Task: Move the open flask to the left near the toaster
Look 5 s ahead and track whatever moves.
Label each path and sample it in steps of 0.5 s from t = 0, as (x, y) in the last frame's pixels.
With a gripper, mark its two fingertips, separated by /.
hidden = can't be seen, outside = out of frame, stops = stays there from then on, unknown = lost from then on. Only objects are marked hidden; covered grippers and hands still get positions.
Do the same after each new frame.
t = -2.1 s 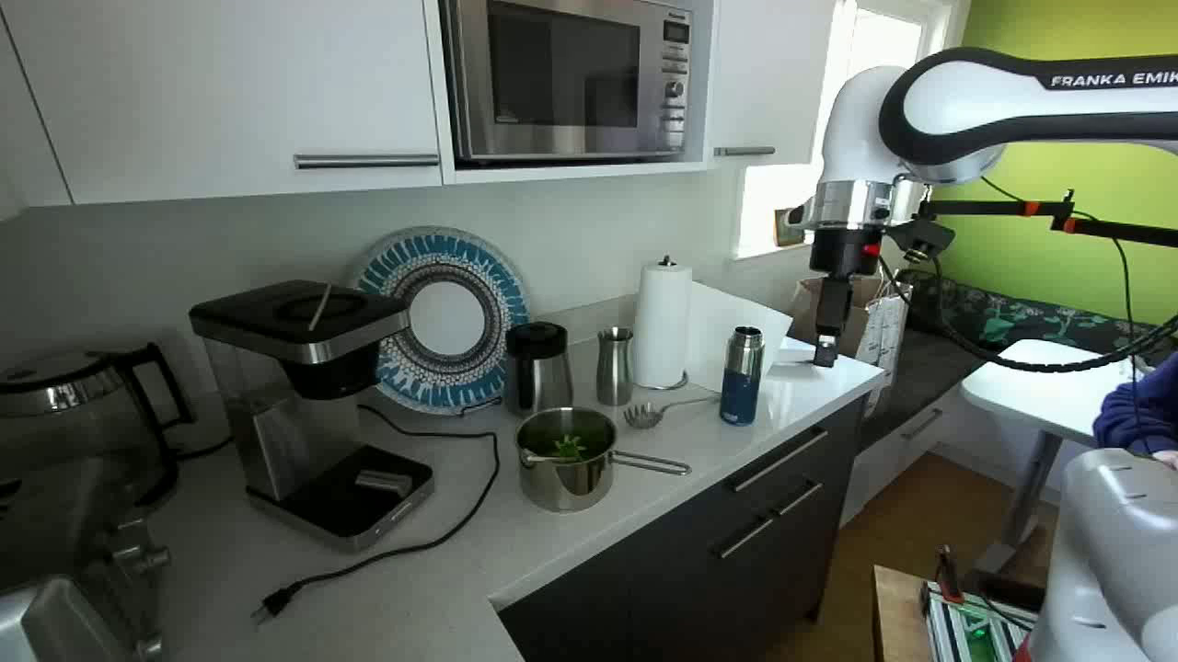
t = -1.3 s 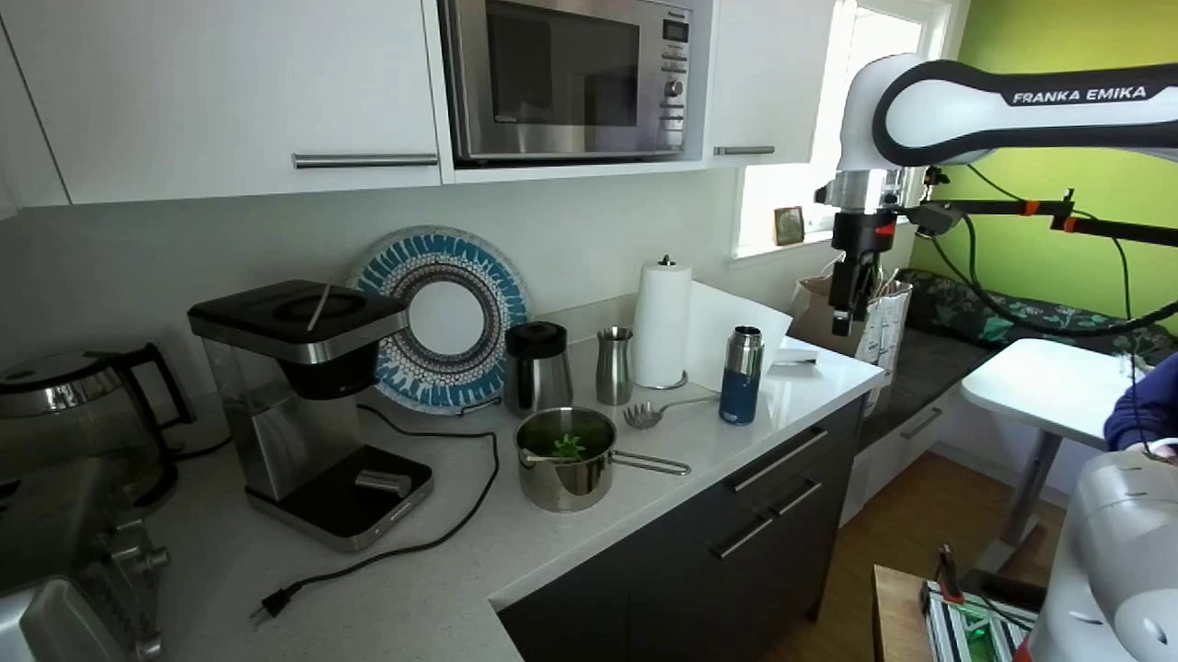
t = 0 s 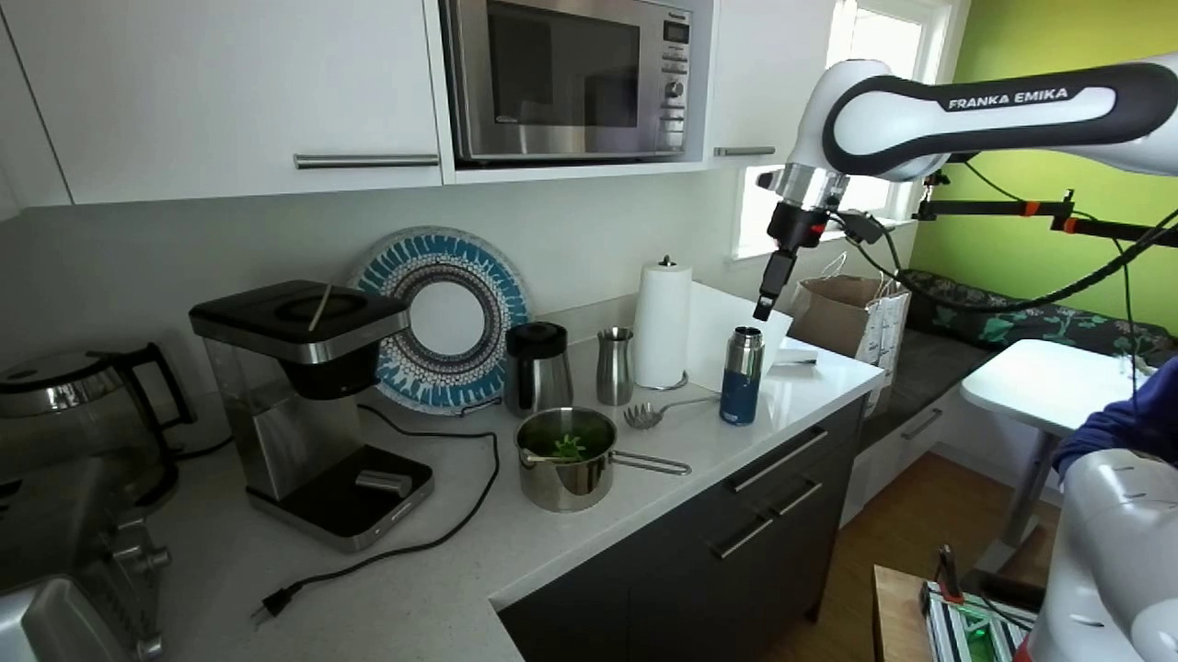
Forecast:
gripper: (767, 305)/(760, 320) (768, 309)/(760, 315) (767, 306)/(760, 314) (772, 296)/(769, 309) (752, 307)/(749, 322) (753, 314)/(748, 328) (756, 326)/(750, 340) (752, 333)/(745, 346) (749, 339)/(743, 351) (744, 344)/(741, 349) (741, 336)/(740, 337)

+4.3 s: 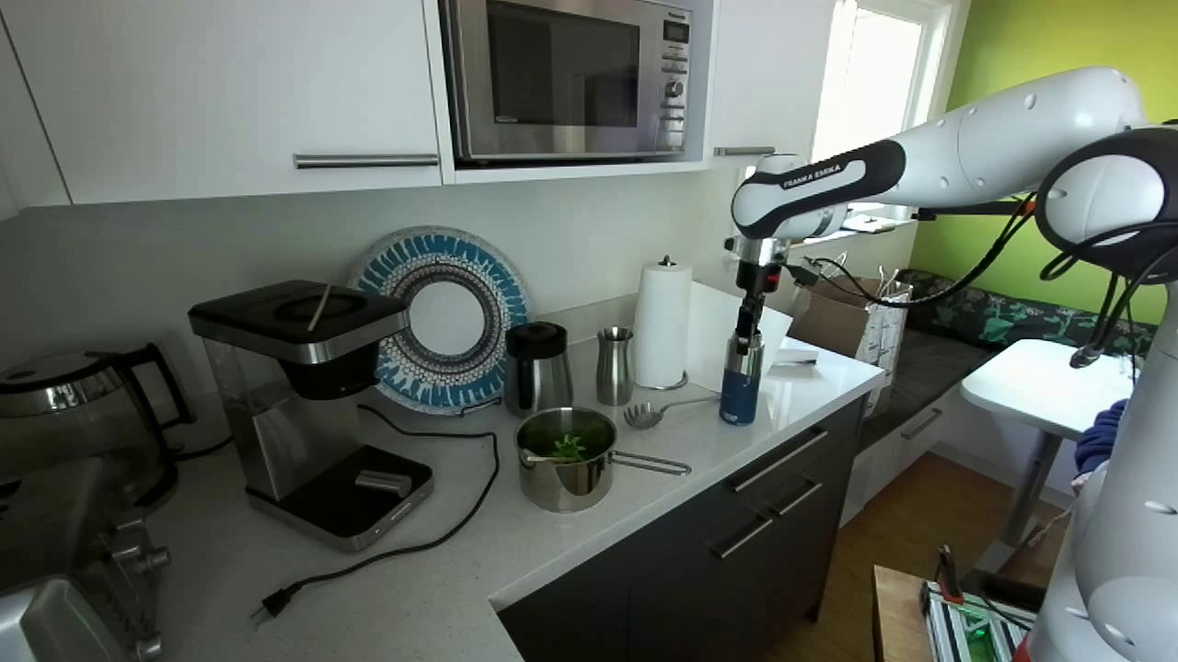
blue and steel flask: (740, 375) (732, 365) (725, 355) (720, 355) (685, 350) (589, 333) (490, 382) (462, 423) (445, 503) (402, 591) (358, 617)
gripper: (747, 346)/(743, 354) (742, 340)/(742, 342) (732, 323)/(733, 324) (733, 321)/(733, 322) (702, 316)/(703, 318) (615, 277)/(617, 279) (536, 305)/(540, 307) (510, 367)/(515, 369) (503, 398)/(509, 400) (423, 517)/(429, 520) (389, 536)/(393, 539)

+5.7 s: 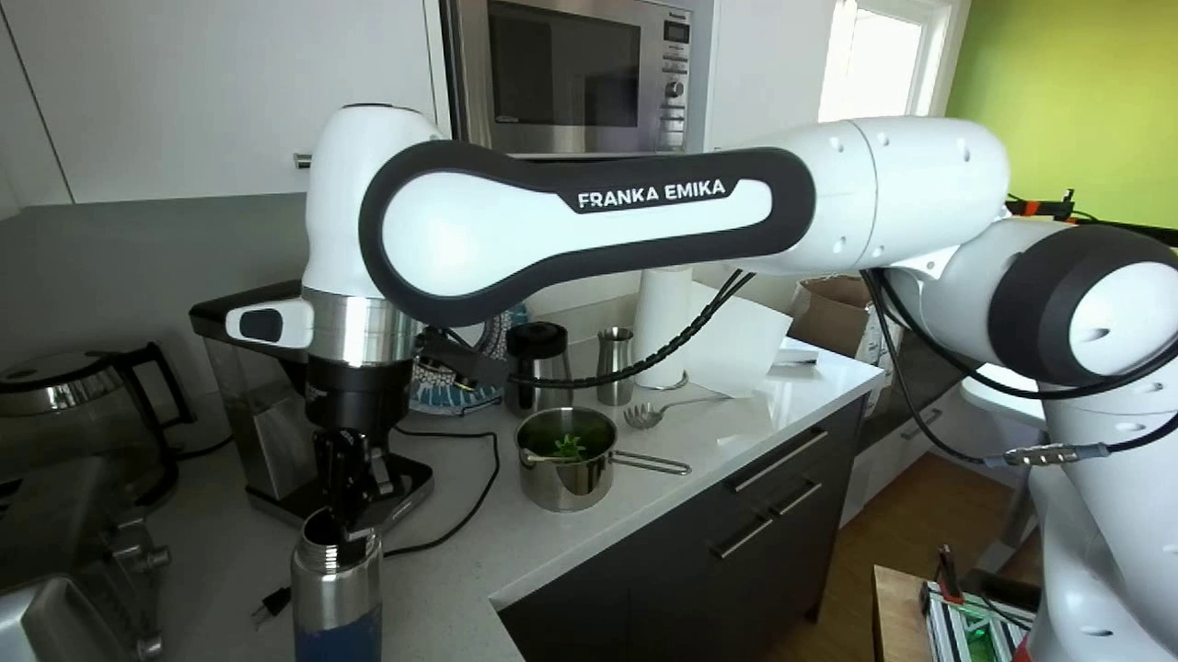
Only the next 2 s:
blue and steel flask: (339, 623) (333, 639) (331, 647) stops
gripper: (351, 548)/(354, 552) (343, 567)/(345, 572) (327, 593)/(330, 598) (338, 587)/(340, 591) (329, 576)/(339, 593)

